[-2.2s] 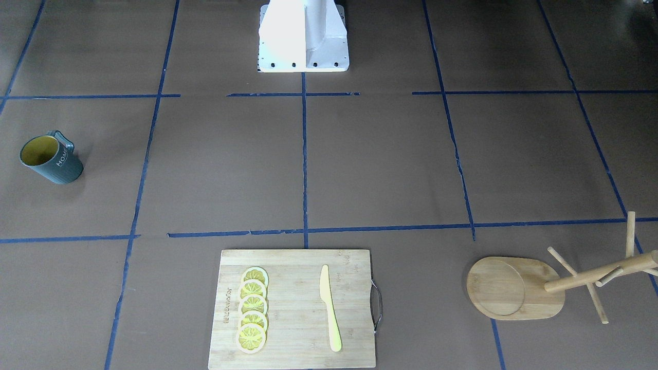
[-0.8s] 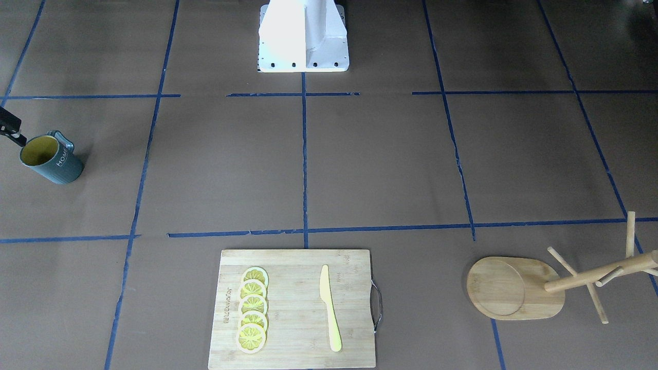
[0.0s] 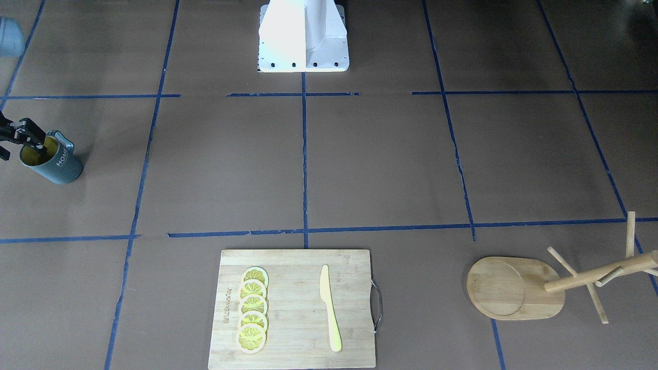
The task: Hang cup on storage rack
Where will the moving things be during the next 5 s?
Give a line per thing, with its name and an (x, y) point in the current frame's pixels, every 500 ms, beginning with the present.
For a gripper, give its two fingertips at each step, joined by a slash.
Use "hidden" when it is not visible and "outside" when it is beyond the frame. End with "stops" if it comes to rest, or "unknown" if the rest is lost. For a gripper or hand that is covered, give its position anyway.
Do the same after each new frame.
blue mug: (51, 158) (64, 158) (78, 158) (91, 158) (175, 152) (265, 145) (304, 146) stops
robot's left gripper: outside outside outside outside outside outside outside outside outside outside (642, 153)/(606, 131)
robot's right gripper: (45, 153)/(10, 157) (39, 157)/(24, 159) (34, 157)/(32, 157) (66, 155)/(65, 155) (183, 154)/(182, 154) (265, 131)/(264, 130) (295, 133)/(294, 132) (299, 136)/(297, 135) (302, 139)/(285, 125) (245, 135)/(209, 118) (133, 144)/(87, 135)

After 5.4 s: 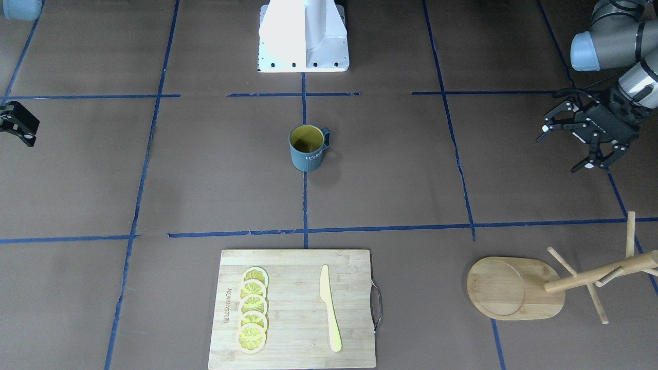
robot's left gripper: (571, 168)/(539, 141) (485, 176)/(457, 148) (408, 153)/(387, 123) (363, 135)/(345, 108) (349, 128)/(331, 101) (344, 138)/(327, 112) (336, 142)/(318, 116) (334, 141)/(316, 116) (337, 147)/(317, 123) (331, 146)/(311, 122) (326, 145)/(311, 125)
robot's right gripper: (34, 144)/outside outside outside outside outside stops

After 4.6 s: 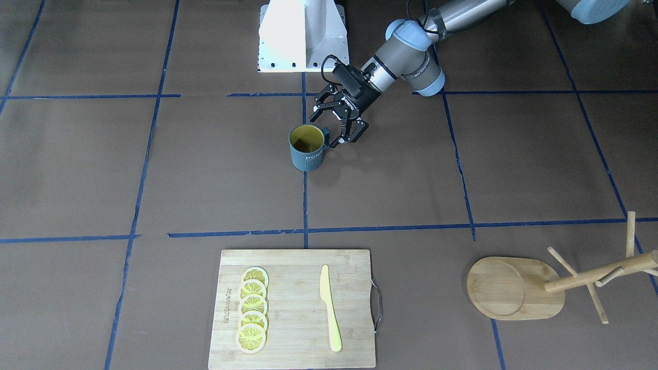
blue mug: (307, 148) (307, 148) (304, 147) (311, 153) (330, 168) (349, 183) (395, 210) (480, 253) (564, 296) (580, 302) (589, 304)
robot's left gripper: (330, 146)/(311, 122) (324, 144)/(312, 128) (317, 139)/(313, 133) (309, 122)/(304, 116) (317, 127)/(311, 121) (345, 153)/(341, 148) (390, 184)/(390, 182) (468, 230)/(475, 232) (555, 265)/(568, 268) (579, 274)/(593, 277) (582, 274)/(595, 277)

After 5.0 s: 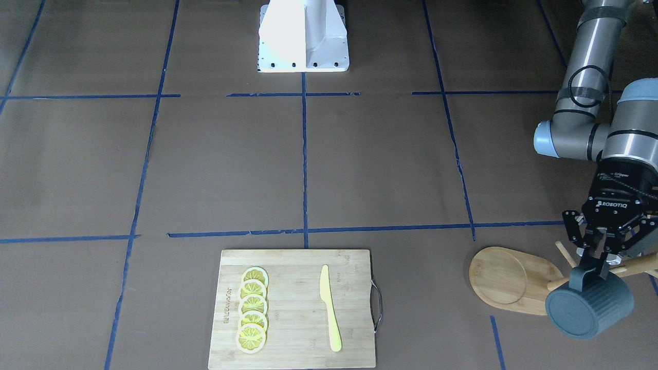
blue mug: (589, 304) (591, 296) (592, 287) (594, 282) (595, 282) (594, 279) stops
robot's left gripper: (582, 273)/(595, 277) (581, 266)/(595, 269) (586, 255)/(600, 258) (588, 252)/(602, 255) (589, 251)/(603, 254) (591, 246)/(604, 249) (582, 243)/(606, 249) (566, 233)/(621, 245) (563, 222)/(619, 233) (567, 176)/(622, 181) (552, 160)/(571, 155)

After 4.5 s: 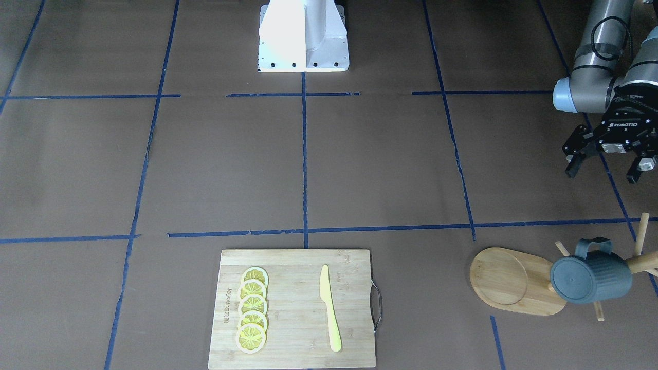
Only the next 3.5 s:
robot's left gripper: (569, 179)/(625, 184) (551, 160)/(573, 156) (593, 169)/(583, 159) (640, 185)/(609, 170) outside/(642, 179) outside outside outside

